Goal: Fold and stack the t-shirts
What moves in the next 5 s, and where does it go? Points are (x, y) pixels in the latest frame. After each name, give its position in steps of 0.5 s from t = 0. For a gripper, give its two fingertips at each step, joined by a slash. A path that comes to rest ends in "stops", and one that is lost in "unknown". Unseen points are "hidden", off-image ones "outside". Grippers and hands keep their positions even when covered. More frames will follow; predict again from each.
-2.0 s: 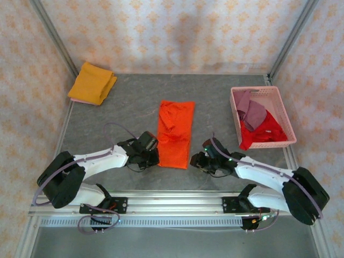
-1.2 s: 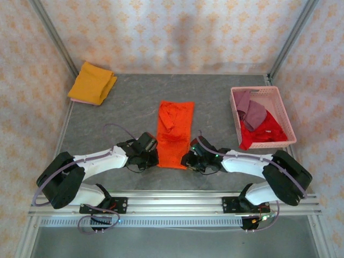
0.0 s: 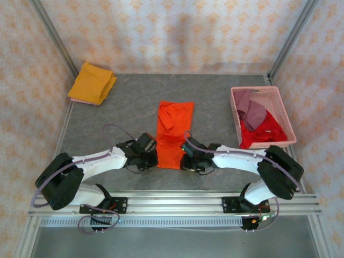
orange t-shirt: (174, 135) (174, 135) (172, 135) (170, 138) (173, 131) (172, 124) (169, 118) (166, 115) (165, 113) (163, 111) (161, 109)
robot's left gripper: (157, 163)/(157, 163) (156, 164)/(156, 164) (155, 162)/(155, 162) (149, 161)/(149, 161) (156, 141)/(156, 141) (155, 122)/(155, 122) (154, 114)/(154, 114) (151, 108)/(151, 108) (137, 109)/(154, 102) (150, 103)/(157, 100) (154, 101)/(165, 97)
robot's right gripper: (183, 170)/(188, 170) (183, 171)/(186, 171) (185, 167)/(185, 167) (186, 166)/(186, 166) (189, 136)/(189, 136) (186, 115)/(186, 115) (181, 103)/(181, 103) (173, 96)/(173, 96) (167, 95)/(176, 94) (172, 104)/(181, 103) (174, 108)/(182, 108)

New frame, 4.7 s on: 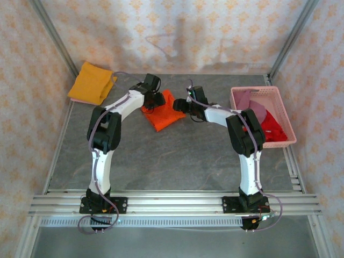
orange t-shirt: (162, 110) (159, 108) (156, 106) (156, 105) (156, 107) (158, 110) (160, 112) (162, 113) stops
folded yellow t-shirt: (92, 84) (92, 84) (92, 84) (92, 84) (92, 84) (93, 84) (95, 87) (100, 95) (104, 101) stops
robot's left gripper: (156, 104)/(163, 102) (152, 97)/(162, 94) (149, 98)/(158, 94) (125, 83)/(138, 78) (91, 91)/(101, 84) (99, 102)/(104, 96) (107, 104)/(108, 97) (114, 112)/(115, 105) (116, 122)/(118, 115) (121, 121)/(123, 112) (133, 121)/(146, 109)
robot's right gripper: (173, 108)/(182, 107) (173, 108)/(182, 107) (171, 108)/(179, 107) (155, 104)/(163, 101) (154, 111)/(162, 108) (157, 114)/(165, 111) (158, 116)/(166, 112) (161, 117)/(169, 114) (161, 115)/(169, 112) (166, 110)/(175, 107) (170, 106)/(180, 104)

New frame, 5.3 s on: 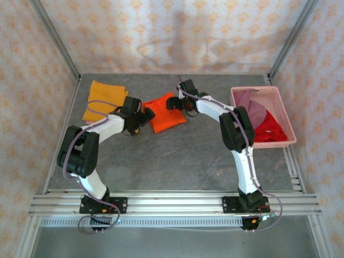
orange t-shirt: (163, 113) (164, 114) (162, 115) (162, 115) (162, 115) (161, 115) (154, 114) (129, 109) (117, 103) (114, 103) (111, 102)
robot's left gripper: (139, 127)/(153, 117) (142, 126)/(155, 117) (143, 125)/(153, 117) (144, 119)/(154, 114) (147, 119)/(152, 117) (150, 117)/(150, 117) (142, 111)/(143, 111) (119, 97)/(119, 97) (112, 87)/(112, 87) (104, 87)/(104, 87) (98, 93)/(99, 93)
robot's right gripper: (168, 109)/(179, 106) (173, 115)/(174, 114) (167, 113)/(176, 111) (162, 118)/(167, 117) (162, 118)/(166, 117) (161, 118)/(166, 117) (161, 119)/(173, 115) (161, 122)/(172, 117) stops

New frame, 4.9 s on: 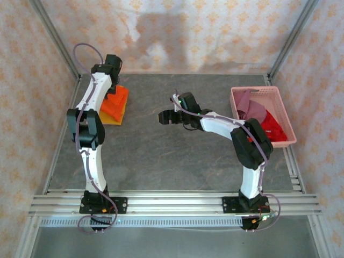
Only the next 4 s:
orange t-shirt: (112, 102) (108, 103) (103, 103) (95, 102) (88, 101) stops
folded yellow t-shirt: (105, 103) (105, 103) (101, 103) (96, 103) (90, 103) stops
robot's left gripper: (99, 91)/(99, 91) (84, 93)/(101, 96) (101, 90)/(117, 90) (126, 106)/(134, 105) (109, 106)/(117, 105) (106, 108)/(119, 104) (103, 115)/(122, 110) (105, 119)/(125, 118) (109, 120)/(128, 121)
robot's right gripper: (159, 122)/(170, 116) (159, 122)/(170, 117) (159, 121)/(170, 116) (160, 124)/(171, 119) (160, 124)/(171, 119) (165, 124)/(177, 119) (208, 115)/(225, 115) (235, 121)/(255, 122) (232, 119)/(251, 120)

